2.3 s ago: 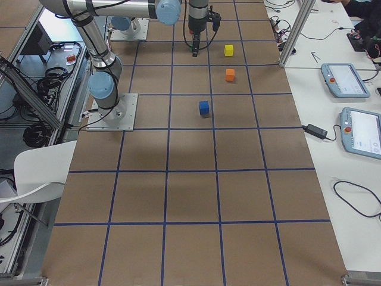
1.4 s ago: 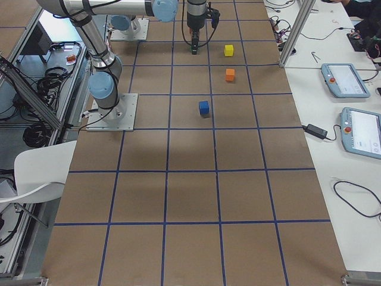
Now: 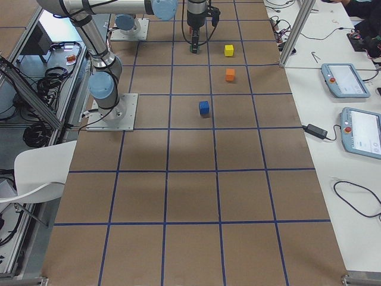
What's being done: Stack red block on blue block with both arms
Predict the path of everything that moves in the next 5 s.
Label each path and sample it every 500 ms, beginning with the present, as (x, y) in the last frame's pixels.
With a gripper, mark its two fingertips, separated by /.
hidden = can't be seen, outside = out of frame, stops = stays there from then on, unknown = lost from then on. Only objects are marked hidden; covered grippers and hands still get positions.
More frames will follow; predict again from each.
red block: (194, 30) (195, 30) (196, 29) (198, 30) (205, 34) (209, 41) (209, 54) (209, 58) (209, 63) (210, 66) (210, 66)
left gripper: (195, 53)/(195, 48) (194, 53)/(194, 47) (193, 52)/(193, 47) (193, 52)/(193, 47) (192, 52)/(192, 47) (192, 53)/(192, 47) (193, 53)/(193, 48) (195, 55)/(195, 50) (197, 57)/(197, 51) (199, 58)/(200, 53) (201, 59)/(204, 54)
right gripper: (194, 33)/(194, 28) (195, 32)/(195, 28) (196, 31)/(196, 27) (198, 32)/(198, 28) (204, 36)/(206, 32) (208, 44)/(210, 40) (208, 54)/(210, 50) outside outside outside outside

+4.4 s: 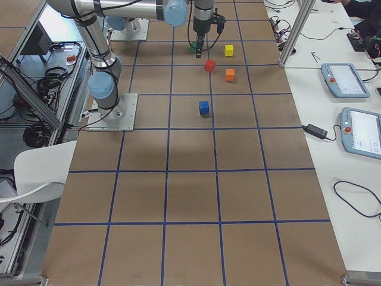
red block: (210, 66) (210, 66) (210, 66) (210, 66) (210, 66) (210, 66) (210, 66) (210, 66) (209, 69) (209, 72) (209, 77)
left gripper: (198, 58)/(199, 52) (201, 59)/(203, 54) (203, 60)/(207, 55) (205, 61)/(210, 57) (205, 64)/(212, 60) (206, 66)/(213, 62) (207, 67)/(213, 63) (208, 67)/(213, 64) (208, 70)/(212, 67) (209, 74)/(210, 70) (209, 80)/(209, 75)

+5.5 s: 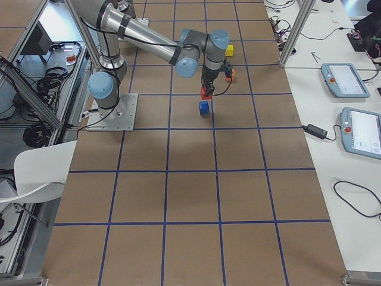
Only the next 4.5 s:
red block: (206, 94) (205, 98) (204, 101) stops
left gripper: (207, 96)/(205, 92) (206, 100)/(204, 96) (206, 103)/(203, 99) (207, 104)/(203, 98) (207, 104)/(202, 98) (203, 93)/(200, 87) (198, 75)/(196, 69) (194, 65)/(194, 59) (191, 57)/(191, 52) (189, 51)/(189, 46)

